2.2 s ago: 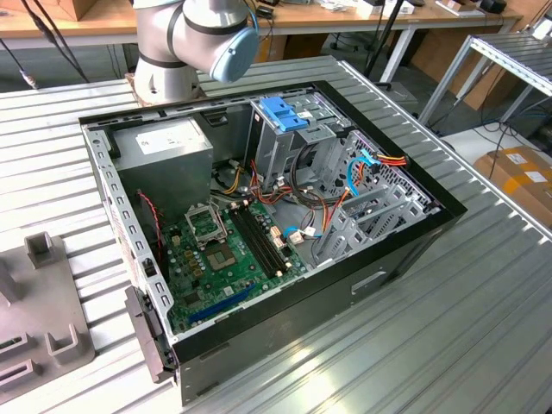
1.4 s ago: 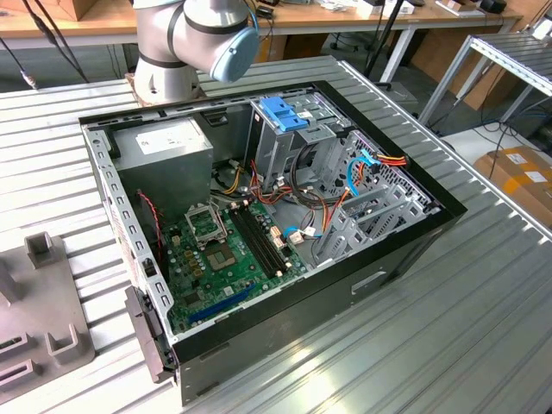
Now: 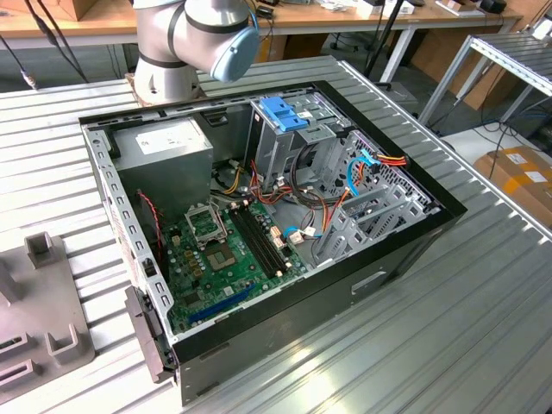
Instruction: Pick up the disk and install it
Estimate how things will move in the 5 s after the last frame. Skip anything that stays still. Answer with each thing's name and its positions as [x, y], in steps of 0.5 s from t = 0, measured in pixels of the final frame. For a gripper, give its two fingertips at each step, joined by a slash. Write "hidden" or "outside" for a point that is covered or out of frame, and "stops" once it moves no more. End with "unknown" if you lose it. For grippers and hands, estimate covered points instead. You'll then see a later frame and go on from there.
hard disk in blue caddy: hidden hidden hidden hidden hidden [2, 141] [5, 127] [10, 103] [24, 95] [38, 86] [51, 78]

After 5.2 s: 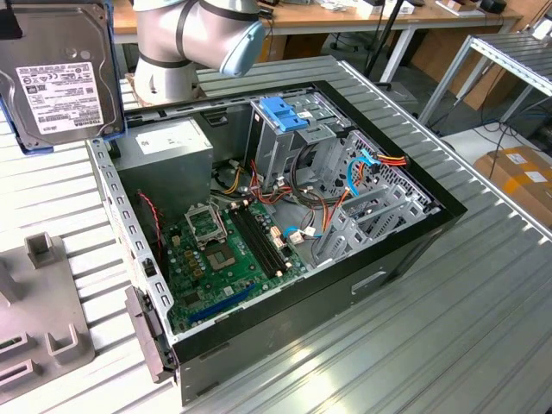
hard disk in blue caddy: [57, 74] [78, 72] [99, 70] [119, 68] [142, 66] [166, 64] [191, 62] [229, 59] [237, 58] [251, 56] [265, 55]
gripper: [3, 27]/[8, 43] [24, 26]/[30, 41] [52, 24]/[59, 39] [78, 23]/[86, 37] [109, 21]/[118, 34] [133, 19]/[142, 33] [150, 18]/[160, 31] [200, 16]/[210, 28] [211, 15]/[222, 27] [228, 14]/[240, 25] [245, 13]/[256, 24]

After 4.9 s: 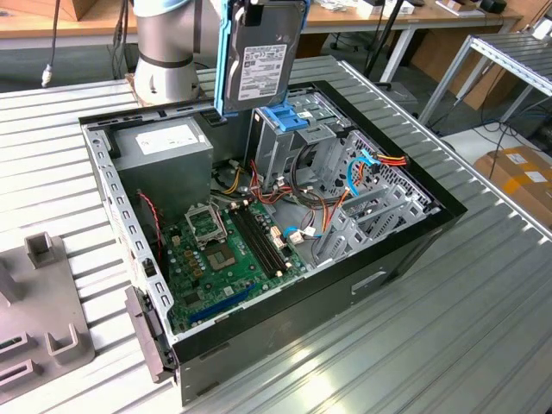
hard disk in blue caddy: [262, 55] [276, 54] [289, 52] [302, 50] [316, 49] [323, 50] [328, 53] [332, 56] [336, 59] [342, 63] [347, 69]
gripper: [241, 13]/[252, 24] [257, 13]/[269, 23] [278, 12]/[290, 22] [291, 11]/[303, 21] [304, 10]/[316, 20] [309, 10]/[321, 20] [313, 13]/[325, 23] [318, 17]/[330, 28] [322, 21]/[335, 32] [328, 25]/[340, 36] [334, 30]/[348, 41]

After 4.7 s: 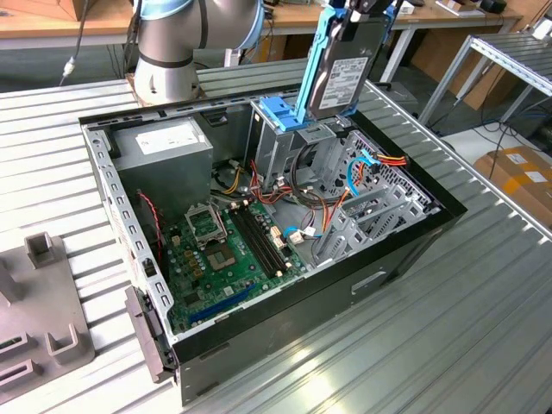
hard disk in blue caddy: [344, 66] [349, 71] [355, 76] [361, 80] [365, 84] [369, 88] [373, 92] [385, 103] [398, 116] [409, 126] [416, 132]
gripper: [331, 27]/[344, 38] [337, 32]/[350, 43] [342, 36]/[356, 47] [349, 42]/[363, 53] [353, 45]/[368, 57] [355, 46]/[369, 58] [363, 53]/[378, 65] [369, 55]/[384, 67] [390, 71]/[407, 85] [409, 86]/[427, 101] [414, 90]/[432, 105]

